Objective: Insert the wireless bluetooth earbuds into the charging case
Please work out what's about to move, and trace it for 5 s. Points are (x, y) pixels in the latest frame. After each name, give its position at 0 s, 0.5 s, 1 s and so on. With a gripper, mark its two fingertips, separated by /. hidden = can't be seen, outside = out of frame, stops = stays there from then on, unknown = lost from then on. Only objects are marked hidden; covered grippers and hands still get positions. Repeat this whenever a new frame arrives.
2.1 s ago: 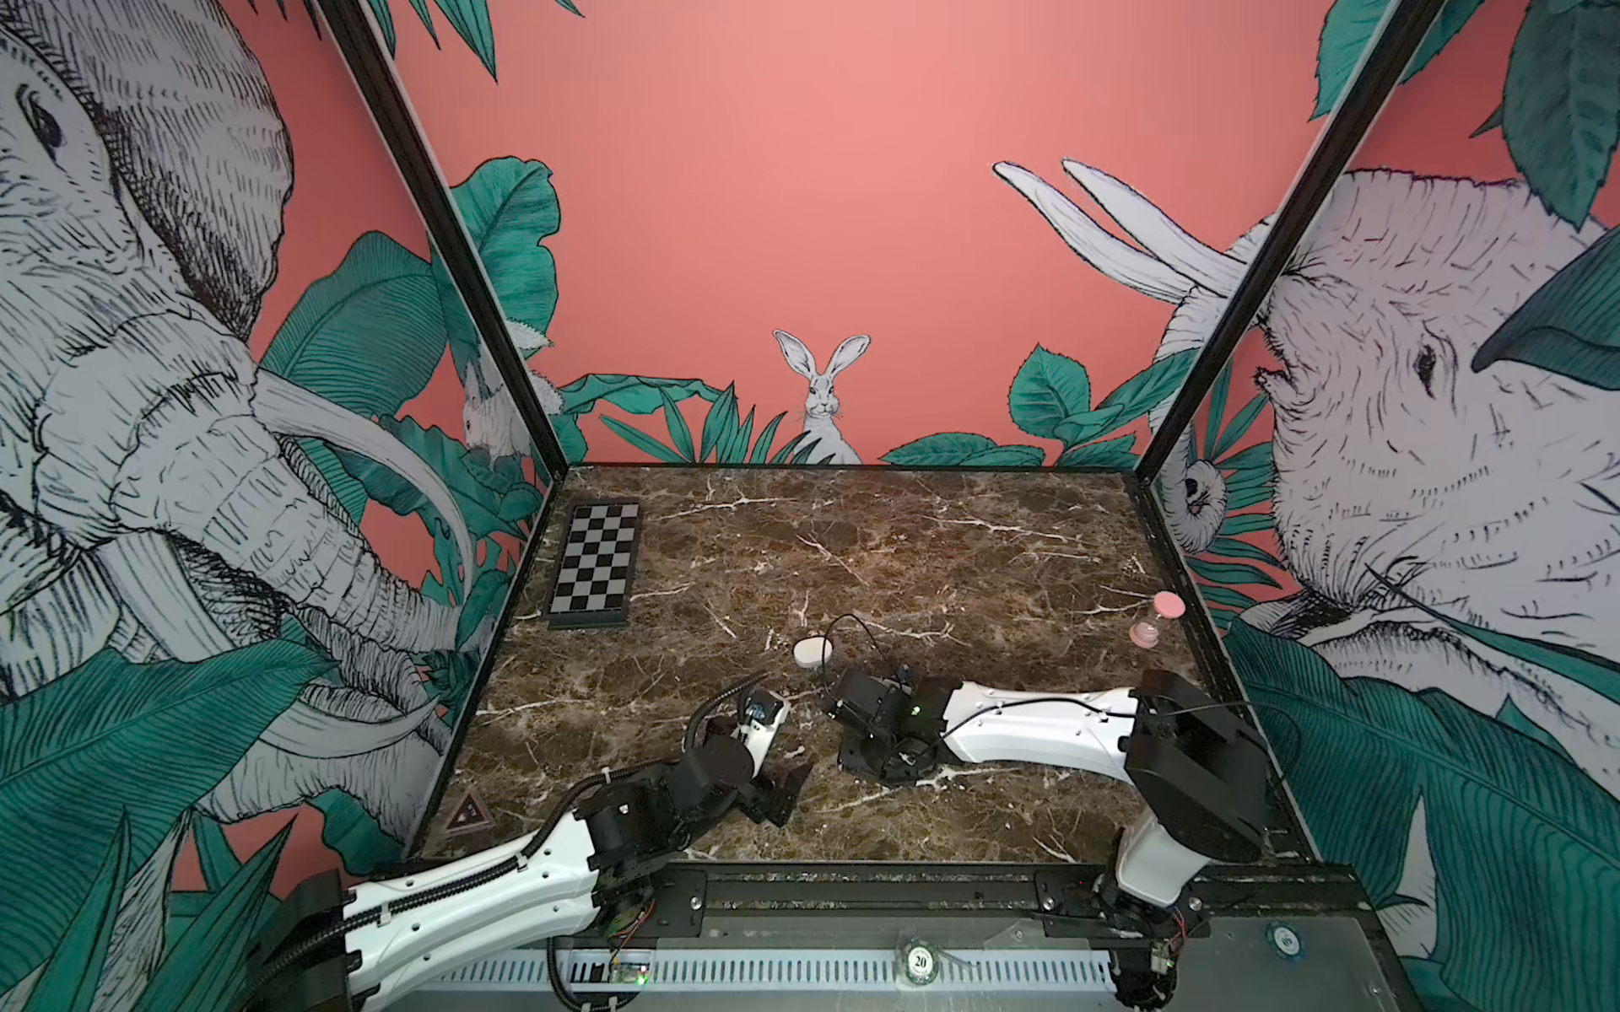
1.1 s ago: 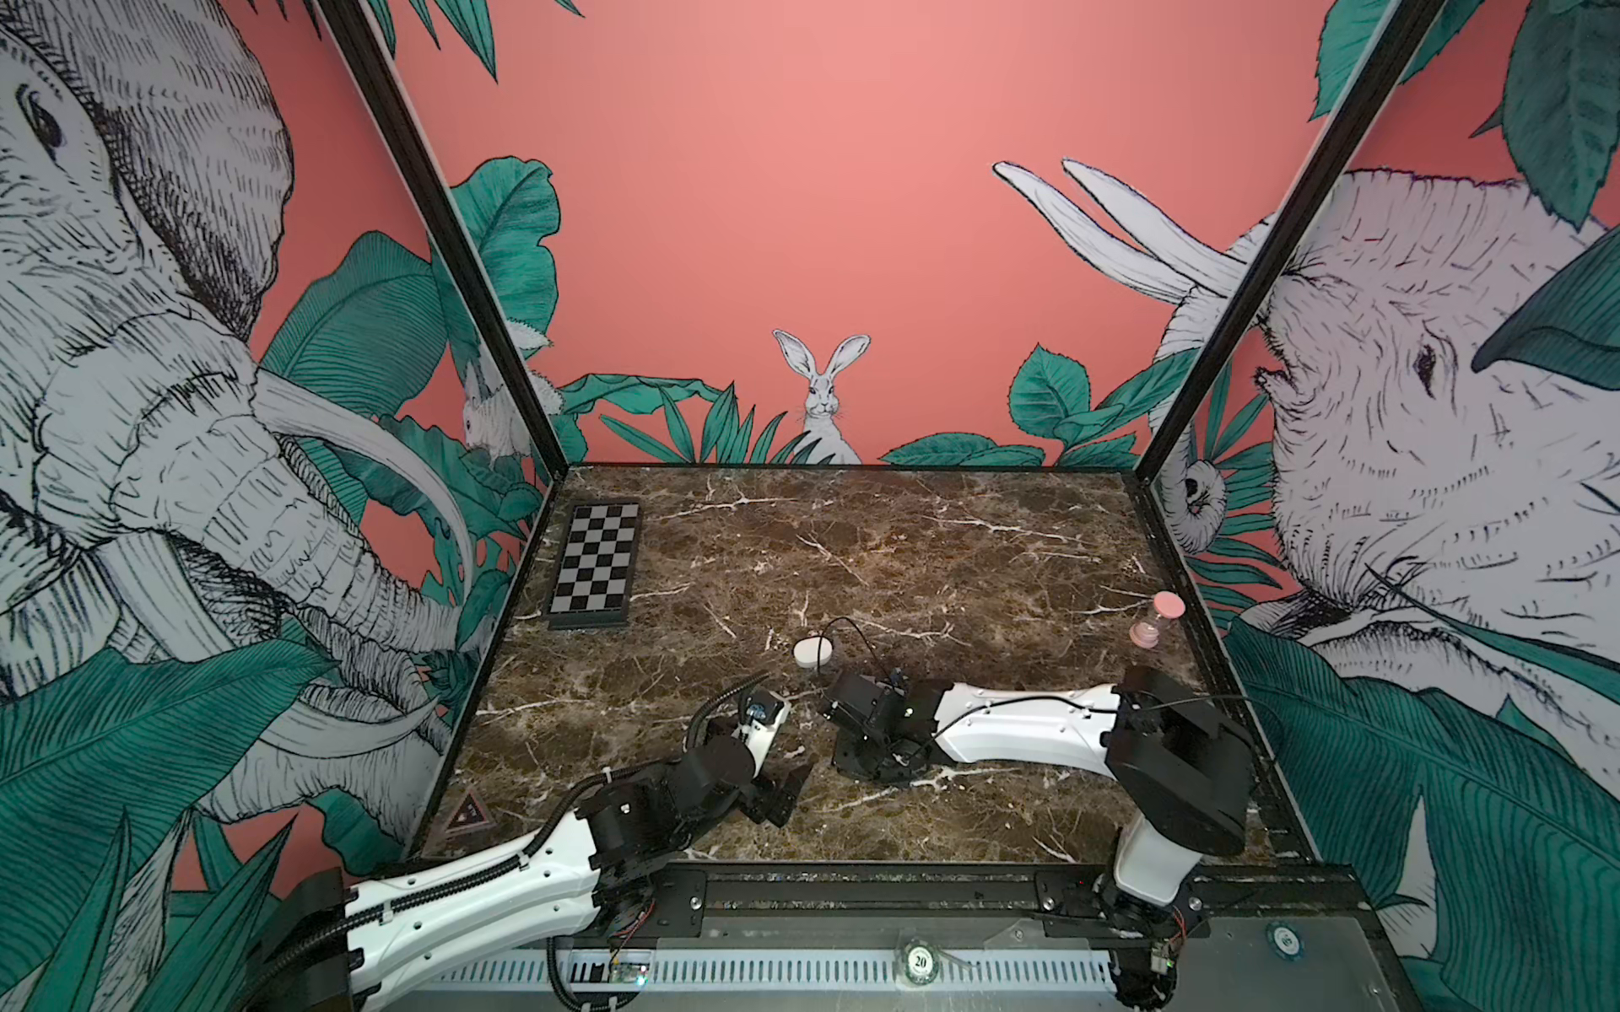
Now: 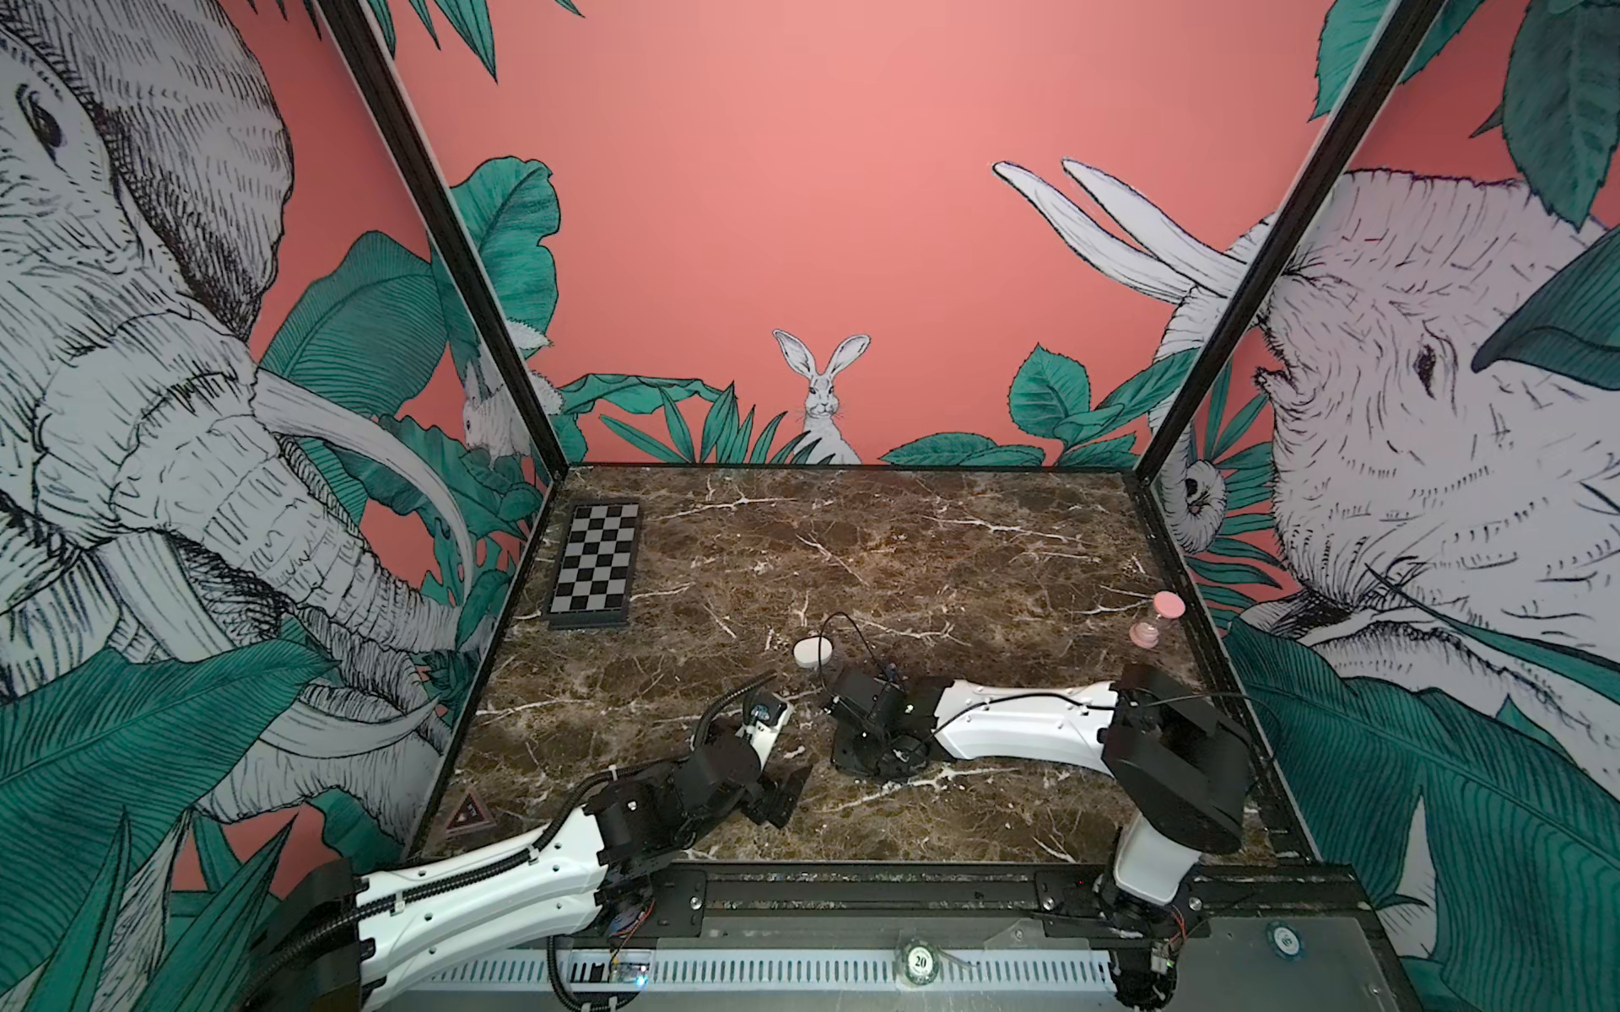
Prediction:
right gripper: (845, 767)/(848, 746) (845, 767)/(848, 746) (845, 767)/(848, 746) (847, 765)/(852, 746) (849, 763)/(855, 746) (850, 762)/(856, 748) (850, 760)/(856, 749) (850, 757)/(856, 749) (853, 744)/(858, 737) (853, 717)/(858, 709) (855, 709)/(860, 701)

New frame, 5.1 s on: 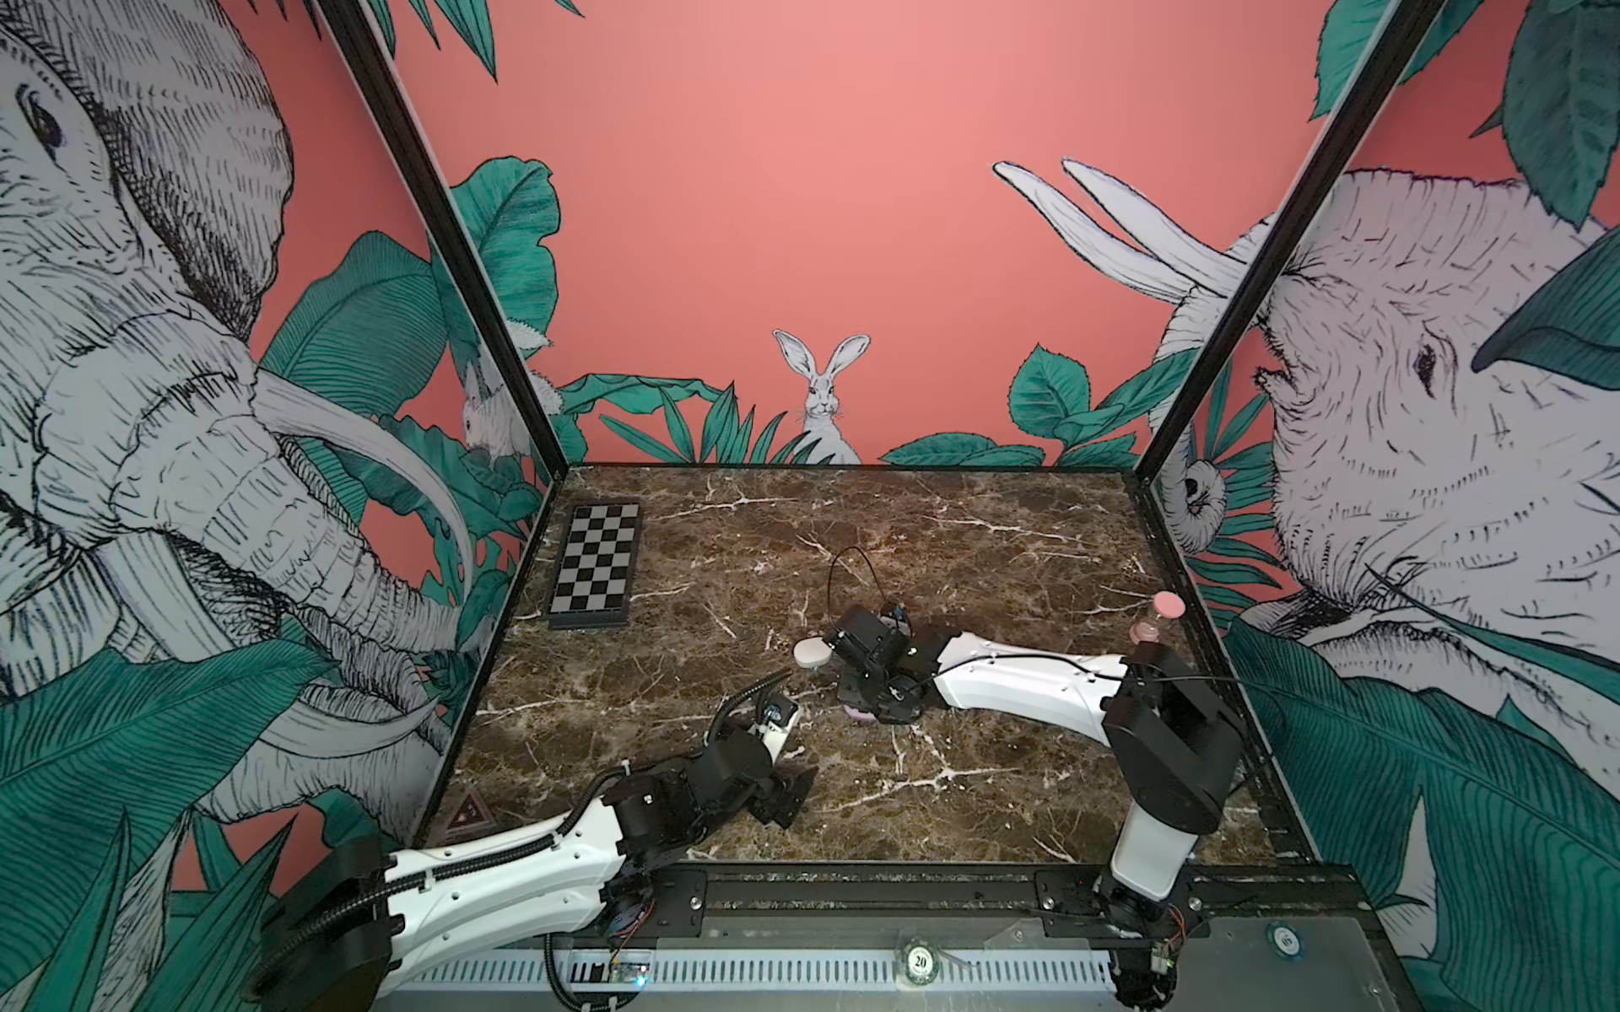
left gripper: (818, 767)/(792, 754) (818, 767)/(792, 754) (818, 767)/(792, 754) (818, 767)/(792, 754) (818, 767)/(792, 754) (820, 767)/(795, 754) (820, 767)/(795, 754) (820, 767)/(795, 754) (820, 767)/(795, 754) (820, 767)/(795, 754) (848, 726)/(820, 713)
right gripper: (856, 708)/(861, 701) (856, 708)/(861, 701) (856, 708)/(861, 701) (856, 708)/(861, 701) (856, 708)/(861, 701) (856, 708)/(861, 701) (856, 709)/(862, 700) (856, 710)/(863, 699) (856, 711)/(863, 696) (848, 701)/(853, 683) (873, 665)/(876, 640)

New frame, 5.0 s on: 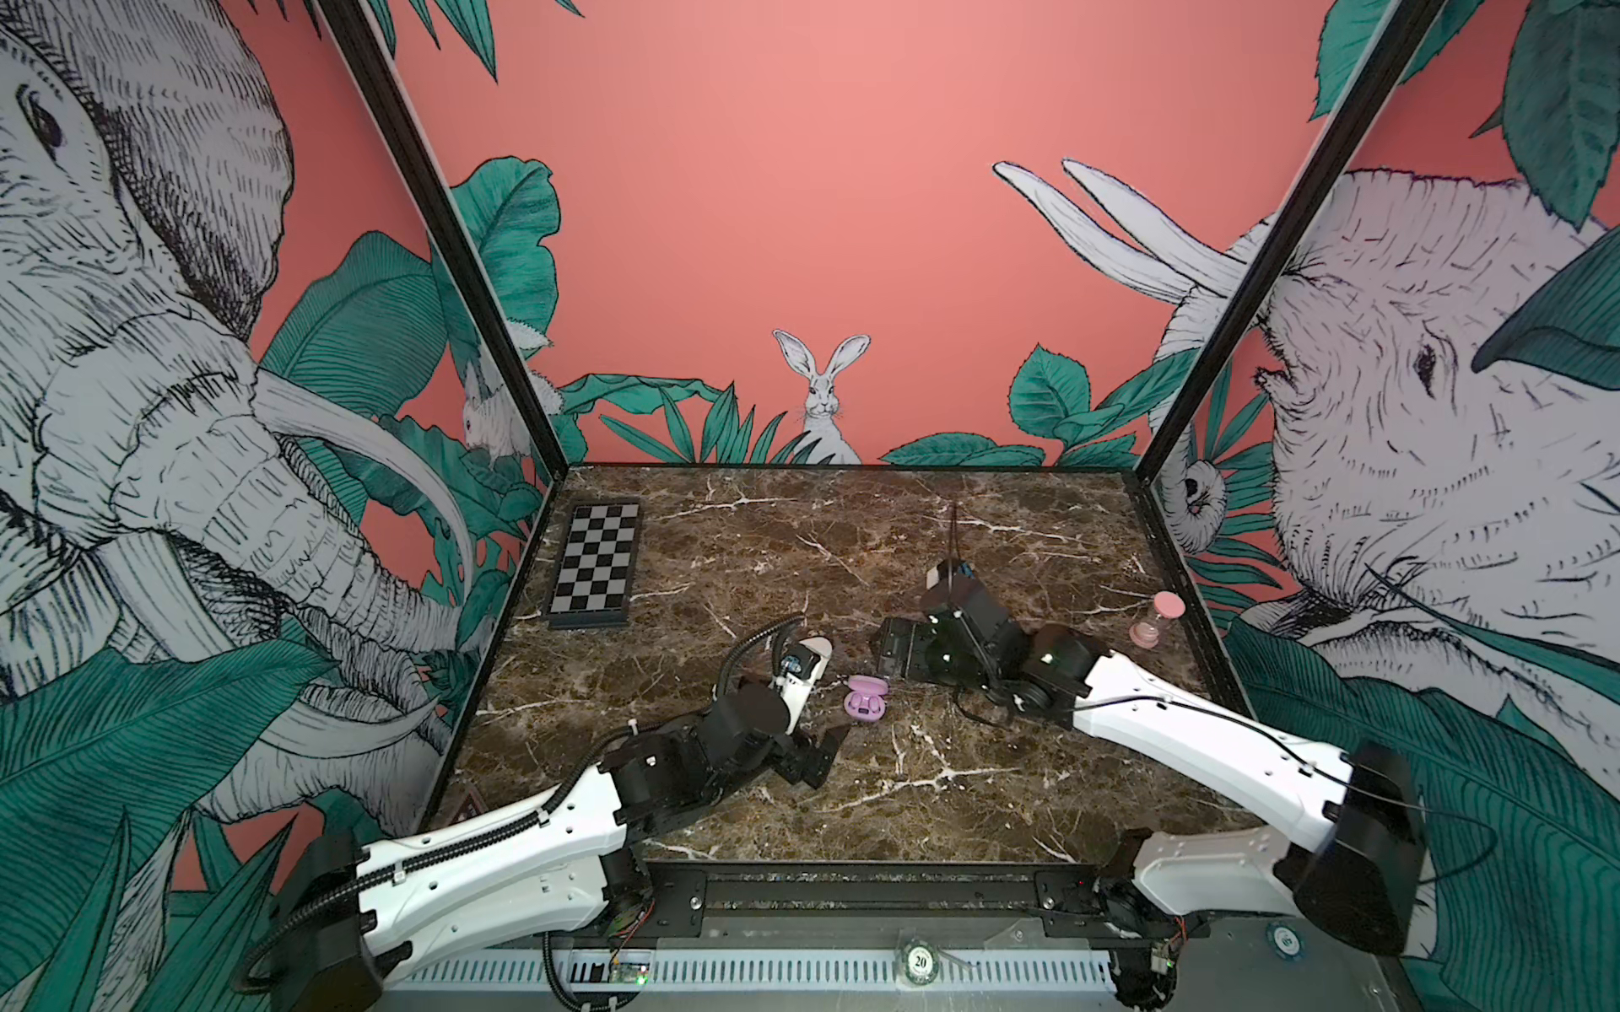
left gripper: (848, 726)/(820, 713) (843, 734)/(818, 713) (840, 764)/(820, 739) (840, 754)/(820, 731) (840, 749)/(820, 726) (840, 746)/(820, 724) (840, 746)/(820, 724) (840, 746)/(820, 724) (840, 744)/(820, 724) (815, 714)/(790, 699) (745, 648)/(712, 642)
right gripper: (873, 665)/(876, 640) (886, 655)/(886, 635) (861, 668)/(861, 650) (853, 670)/(853, 653) (853, 673)/(853, 655) (853, 673)/(853, 658) (853, 676)/(853, 660) (855, 684)/(853, 667) (858, 682)/(855, 664) (887, 658)/(888, 637) (990, 641)/(992, 611)

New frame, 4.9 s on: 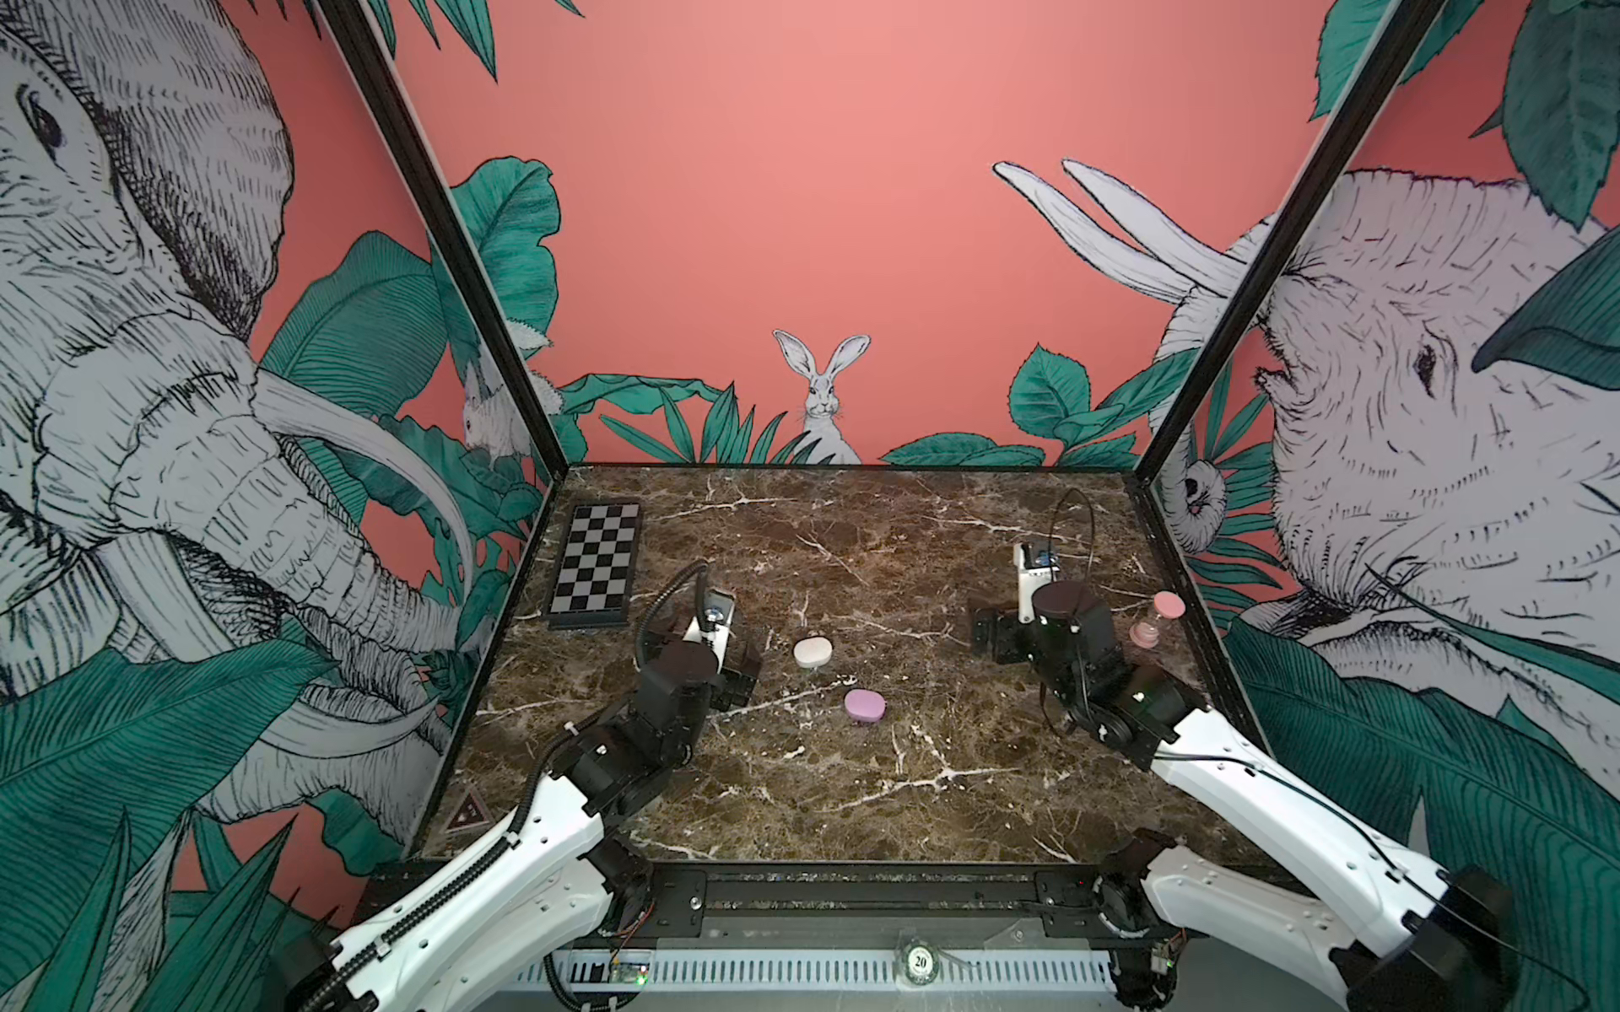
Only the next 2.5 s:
left gripper: (759, 660)/(726, 653) (706, 615)/(673, 612) (689, 602)/(653, 602) stops
right gripper: (972, 645)/(972, 615) (1040, 630)/(1048, 602) (1048, 625)/(1058, 597) (1049, 626)/(1059, 600) stops

